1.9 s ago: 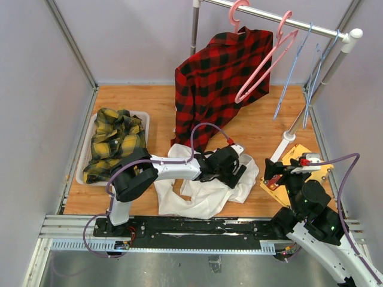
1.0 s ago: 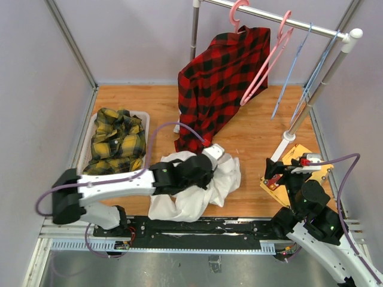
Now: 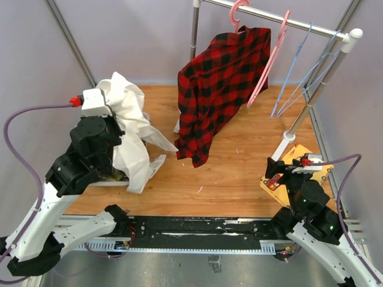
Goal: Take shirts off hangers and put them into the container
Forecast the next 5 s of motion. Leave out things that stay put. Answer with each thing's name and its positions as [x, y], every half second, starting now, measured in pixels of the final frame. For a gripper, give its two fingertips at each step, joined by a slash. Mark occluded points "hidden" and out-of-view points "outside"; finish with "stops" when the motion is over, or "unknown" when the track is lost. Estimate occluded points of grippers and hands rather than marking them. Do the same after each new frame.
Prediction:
white shirt: [132, 132] [125, 149] [132, 148] [136, 133] [135, 138] [138, 152] [135, 152] stops
robot's left gripper: [112, 112]/[114, 112] [110, 132]/[111, 131] [135, 138]/[136, 138] [123, 96]/[124, 96] [132, 120]/[133, 120] [125, 145]/[129, 140] [94, 121]/[111, 110] [146, 122]/[161, 123] [162, 134]/[178, 143] [158, 137]/[171, 148] [160, 134]/[168, 142]

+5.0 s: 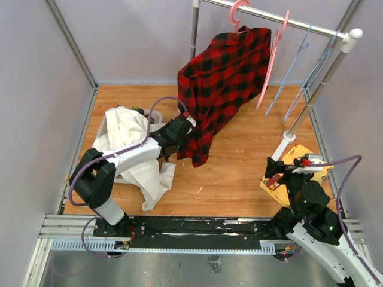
robot's left gripper: [160, 134]/[167, 140] [160, 127]/[161, 127] [119, 115]/[119, 115] [128, 138]/[137, 135] [112, 125]/[134, 118] [134, 150]/[154, 148] [126, 145]/[146, 143] [117, 147]/[138, 143] [114, 148]/[135, 144] [111, 148]/[133, 143] [94, 139]/[116, 133]
robot's right gripper: [269, 157]/[294, 158] [270, 157]/[294, 158] [270, 157]/[294, 158] [270, 157]/[294, 158] [270, 156]/[295, 158] [259, 157]/[283, 154] [206, 203]/[211, 179] [174, 199]/[176, 177] [158, 198]/[159, 185] [164, 183]/[165, 182] [144, 143]/[145, 141]

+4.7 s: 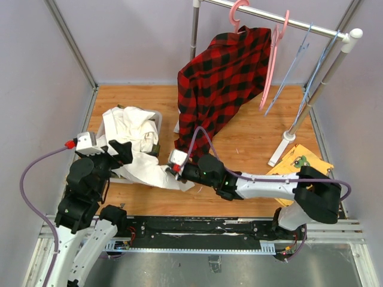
white shirt: [135, 149] [129, 142] [127, 143] [127, 146] stops
robot's left gripper: [108, 146]/[129, 141] [92, 141]/[115, 134] [90, 145]/[112, 137] [87, 146]/[110, 138] [133, 149]/[152, 149] [148, 170]/[164, 172] [140, 169]/[161, 169] [138, 162]/[159, 162] [134, 154]/[156, 153] [138, 152]/[160, 151] [146, 164]/[166, 167]
robot's right gripper: [163, 168]/[163, 166] [127, 137]/[128, 135] [127, 163]/[129, 161] [127, 149]/[134, 139] [169, 156]/[179, 146] [195, 154]/[208, 145] [200, 157]/[213, 147] [206, 156]/[220, 147] [215, 156]/[231, 146] [219, 156]/[236, 146] [216, 158]/[233, 147]

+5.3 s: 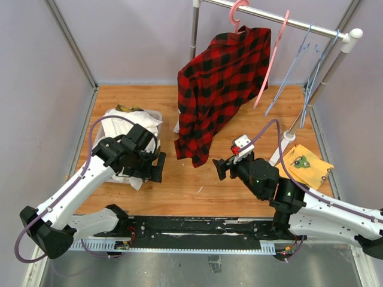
pink plastic hanger: [229, 50] [229, 50] [229, 50] [229, 50] [229, 50] [229, 50] [229, 50] [231, 49] [231, 46] [233, 48] [227, 59]
robot's left gripper: [140, 176]/[161, 181] [137, 167]/[159, 173] [137, 155]/[159, 157] [135, 154]/[157, 155] [134, 143]/[157, 143] [150, 121]/[169, 125] [171, 69]/[192, 72] [197, 63]/[211, 65] [207, 66]/[209, 67] [213, 71]/[214, 71] [207, 69]/[208, 70]
robot's right gripper: [214, 159]/[232, 147] [215, 159]/[233, 147] [224, 156]/[244, 145] [225, 157]/[244, 146] [225, 157]/[245, 146] [226, 171]/[244, 153] [225, 182]/[240, 160] [222, 180]/[238, 160] [219, 179]/[235, 159] [220, 176]/[237, 157] [221, 174]/[238, 156]

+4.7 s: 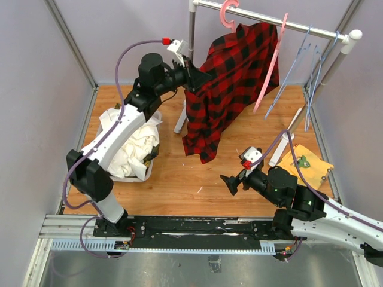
red and black plaid shirt: [227, 85] [217, 98] [208, 112] [207, 131] [213, 146] [214, 157] [213, 159] stops
pink plastic hanger: [235, 50] [221, 66] [209, 86] [208, 117] [214, 142] [219, 160] [220, 163] [214, 162] [213, 163] [217, 166] [221, 169]
robot's left gripper: [209, 75]/[210, 75] [199, 82]/[200, 82] [181, 120]/[182, 121] [180, 145]/[181, 146] [185, 163]/[186, 164] [190, 183]/[191, 184] [190, 188]/[191, 188] [184, 183]/[185, 183] [185, 181]/[186, 182] [189, 186]/[189, 187] [191, 190]/[192, 191]
robot's right gripper: [221, 175]/[238, 156] [223, 174]/[241, 156] [228, 168]/[247, 151] [231, 166]/[251, 150] [229, 165]/[249, 150] [228, 160]/[245, 149] [217, 160]/[230, 151] [220, 156]/[221, 156] [211, 173]/[212, 172] [221, 167]/[232, 156] [221, 159]/[232, 152]

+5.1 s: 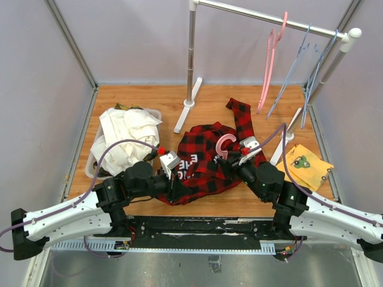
red and black plaid shirt: [211, 159] [211, 159] [209, 164] [209, 165] [209, 166] [210, 167] [211, 169] stops
pink plastic hanger: [221, 169] [221, 166] [221, 168] [220, 169] [228, 168] [234, 167] [229, 169] [225, 171] [221, 171] [217, 170] [214, 169]
robot's left gripper: [191, 190]/[192, 191] [189, 184]/[193, 189] [194, 177]/[204, 186] [197, 178]/[197, 178] [186, 178]/[186, 178] [177, 184]/[177, 185] [171, 181]/[181, 189] [173, 175]/[186, 184] [186, 184]/[190, 187] [187, 188]/[188, 189] [184, 187]/[184, 188]
robot's right gripper: [218, 158]/[228, 152] [222, 152]/[224, 151] [217, 158]/[218, 156] [215, 159]/[217, 158] [230, 151]/[231, 150] [243, 152]/[245, 152] [246, 151]/[248, 151] [236, 152]/[238, 151] [230, 154]/[232, 153] [229, 155]/[239, 151] [232, 158]/[253, 150]

